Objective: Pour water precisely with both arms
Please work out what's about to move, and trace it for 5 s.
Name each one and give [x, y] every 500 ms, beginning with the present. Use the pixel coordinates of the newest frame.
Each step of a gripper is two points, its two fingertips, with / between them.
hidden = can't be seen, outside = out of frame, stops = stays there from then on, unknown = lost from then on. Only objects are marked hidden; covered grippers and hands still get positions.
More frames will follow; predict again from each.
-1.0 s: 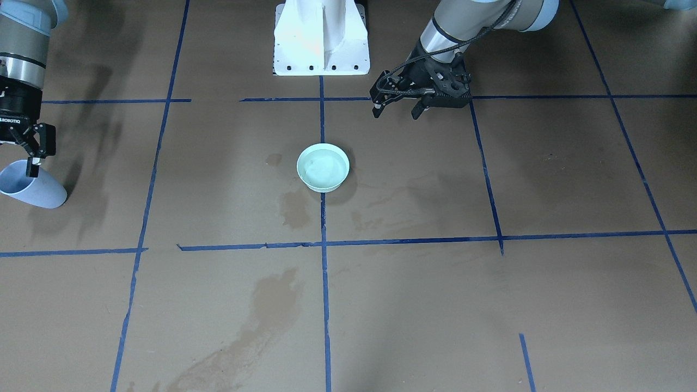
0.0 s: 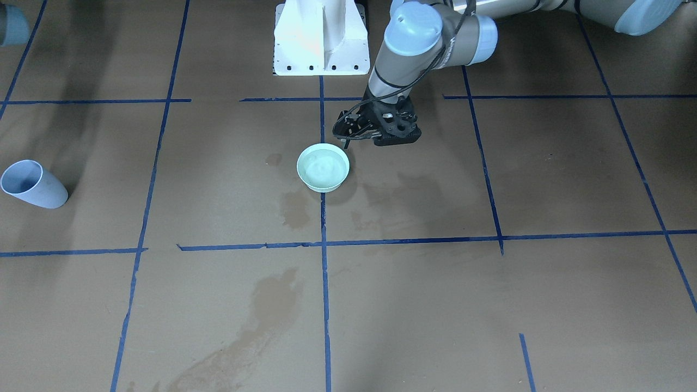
pale green bowl: [323, 168] [323, 168] [323, 168] [323, 167] [322, 166] [321, 164] [331, 162] [368, 158] [404, 153] [443, 151] [485, 154]
robot's left gripper: [379, 144]/[344, 147] [368, 154]/[340, 158] [359, 158]/[340, 161] [353, 161]/[342, 162] [352, 163]/[343, 164] [344, 163]/[343, 163] [348, 157]/[347, 157] [370, 152]/[369, 152] [412, 154]/[411, 154] [465, 152]/[464, 152] [519, 151]/[518, 151]

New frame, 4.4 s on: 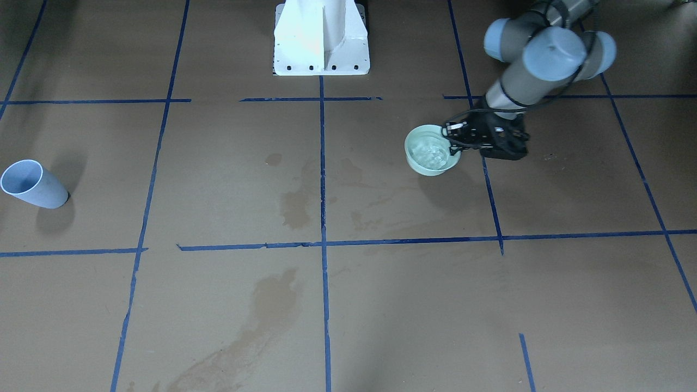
pale green bowl: [431, 150] [474, 153] [516, 156] [559, 159] [566, 161] stops
robot's left gripper: [450, 153]/[449, 153] [505, 151]/[504, 151] [554, 155]/[554, 154] [577, 162]/[576, 162] [585, 164]/[584, 164] [594, 166]/[587, 165] [636, 170]/[603, 165] [668, 166]/[632, 159] outside/[696, 136] outside outside

